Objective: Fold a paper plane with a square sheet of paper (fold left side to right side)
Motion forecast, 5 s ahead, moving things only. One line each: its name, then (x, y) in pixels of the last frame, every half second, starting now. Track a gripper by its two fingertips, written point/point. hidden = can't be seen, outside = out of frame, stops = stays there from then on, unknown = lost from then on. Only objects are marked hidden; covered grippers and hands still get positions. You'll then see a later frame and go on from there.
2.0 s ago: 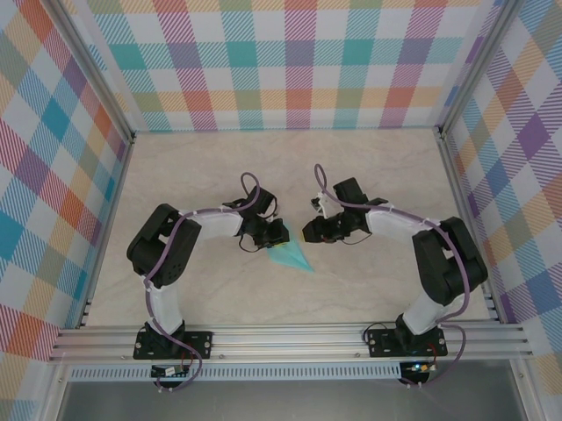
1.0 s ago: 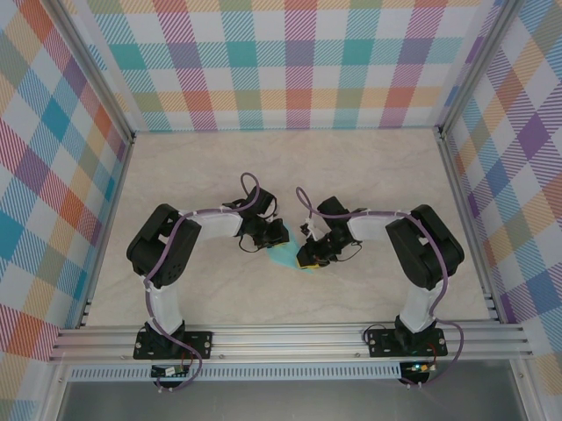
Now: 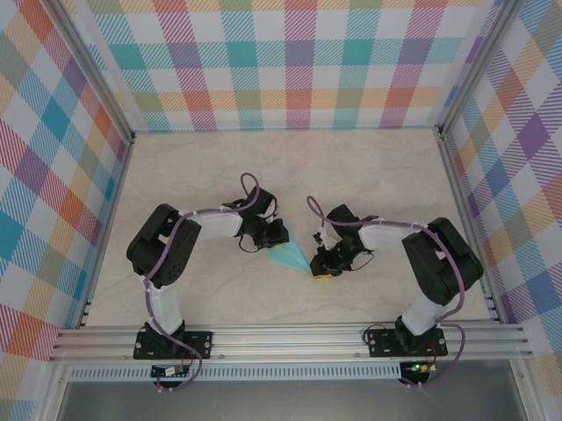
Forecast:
robot's left gripper: (284, 242)/(286, 241) (284, 242)/(286, 241) (284, 242)/(286, 241) (284, 242)/(286, 241) (284, 242)/(286, 241) (284, 242)/(285, 241) (284, 242)/(285, 241) (281, 241)/(285, 240) (294, 250)/(295, 250) (294, 256)/(294, 256) (291, 253)/(291, 253)
robot's right gripper: (312, 276)/(315, 276) (303, 261)/(308, 261) (302, 267)/(303, 267) (294, 257)/(296, 257) (291, 258)/(292, 259) (307, 268)/(307, 268) (306, 261)/(306, 261) (307, 266)/(307, 266) stops

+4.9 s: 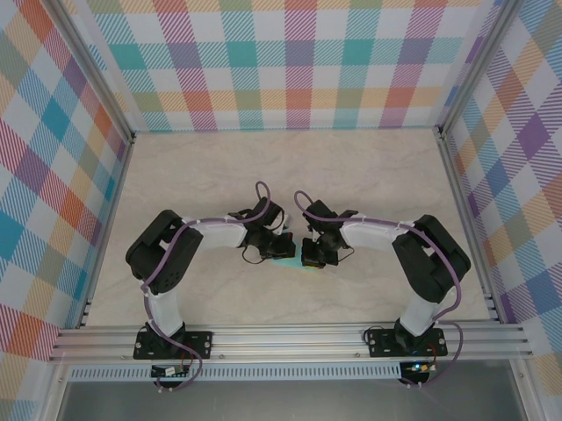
turquoise folded paper: (284, 246) (284, 246) (284, 246) (284, 246) (284, 246) (285, 219) (286, 182) (287, 181) (289, 183) (291, 189) (293, 211)
robot's left gripper: (293, 254)/(293, 254) (276, 243)/(276, 243) (253, 228)/(253, 228) (244, 229)/(249, 226) (269, 241)/(277, 237) (282, 227)/(282, 226) (279, 163)/(279, 163) (282, 167)/(282, 167) (285, 170)/(285, 170) (270, 165)/(282, 175) (194, 174)/(220, 171)
robot's right gripper: (307, 266)/(307, 266) (306, 265)/(307, 265) (306, 265)/(306, 265) (303, 247)/(319, 248) (318, 243)/(347, 242) (330, 240)/(355, 242) (334, 217)/(340, 214) (309, 212)/(307, 198) (299, 210)/(297, 202) (304, 204)/(305, 203) (318, 214)/(319, 213)

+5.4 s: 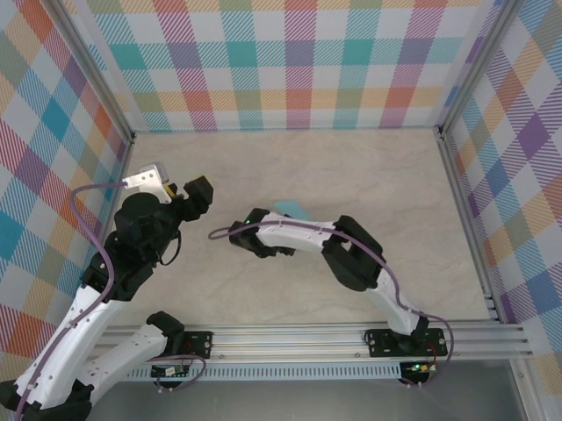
turquoise folded paper: (295, 228) (298, 234) (300, 235) (300, 235) (300, 235) (302, 236) (304, 239) (306, 244) (306, 247) (306, 251) (306, 254)
robot's left gripper: (177, 185)/(204, 178) (177, 187)/(204, 179) (197, 194)/(224, 186) (254, 226)/(274, 216) (277, 230)/(288, 223) (288, 227)/(288, 227) (295, 222)/(295, 222) (297, 225)/(297, 225) (294, 223)/(298, 224) (268, 206)/(284, 210) (287, 267)/(305, 278)
robot's right gripper: (305, 228)/(306, 227) (305, 243)/(308, 235) (294, 256)/(318, 232) (331, 239)/(360, 239) (333, 230)/(352, 235) (334, 223)/(348, 230) (322, 221)/(329, 224) (315, 226)/(317, 227) (316, 228)/(316, 228) (311, 235)/(311, 235) (317, 239)/(317, 239)

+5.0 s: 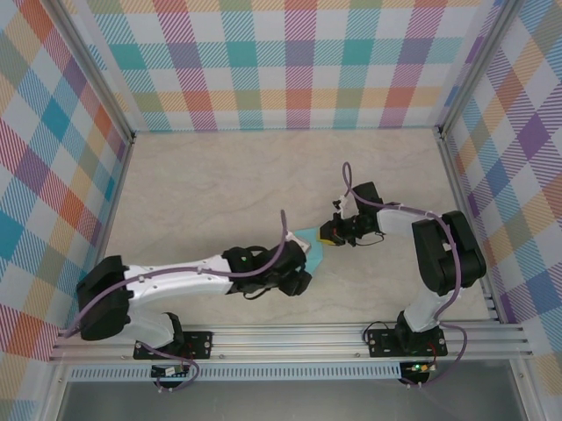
robot's left gripper: (286, 265)/(303, 277) (296, 269)/(313, 279) (297, 271)/(308, 278) (298, 274)/(303, 277) (299, 275)/(304, 278) (303, 277)/(305, 279) (304, 278)/(304, 278) (299, 278)/(299, 278) stops
robot's right gripper: (317, 239)/(317, 239) (319, 240)/(319, 240) (319, 240)/(319, 240) (319, 241)/(319, 241) (320, 241)/(320, 241) (320, 242)/(320, 243) (324, 226)/(333, 231) (339, 230)/(354, 237) (318, 245)/(330, 250) (302, 247)/(312, 251) (299, 251)/(307, 254)

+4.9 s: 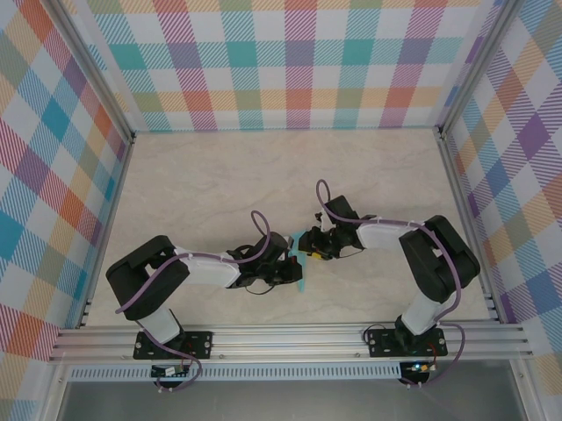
robot's left gripper: (301, 273)/(301, 273) (298, 274)/(303, 273) (279, 259)/(291, 254) (287, 255)/(292, 252) (290, 255)/(294, 253) (293, 255)/(296, 253) (293, 254)/(293, 254) stops
robot's right gripper: (299, 250)/(307, 254) (299, 251)/(307, 255) (299, 251)/(307, 255) (299, 251)/(308, 255) (299, 251)/(308, 255) (299, 251)/(308, 255) (300, 241)/(311, 246) (297, 238)/(309, 244) (299, 239)/(306, 243) (298, 242)/(300, 243) (300, 246)/(302, 247)

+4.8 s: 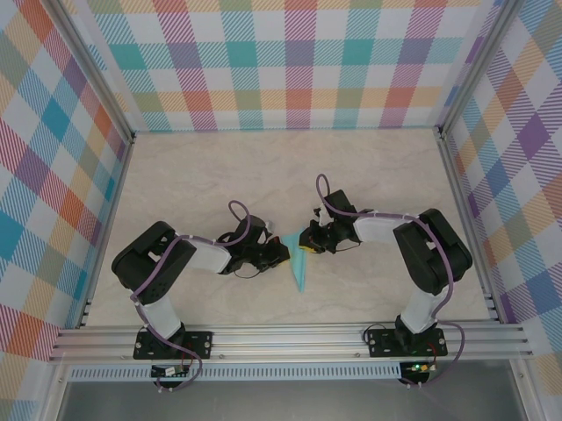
robot's left gripper: (290, 256)/(290, 256) (290, 256)/(290, 256) (290, 256)/(290, 256) (290, 256)/(290, 256) (290, 256)/(290, 256) (282, 251)/(287, 248) (298, 267)/(303, 266) (299, 275)/(303, 274) stops

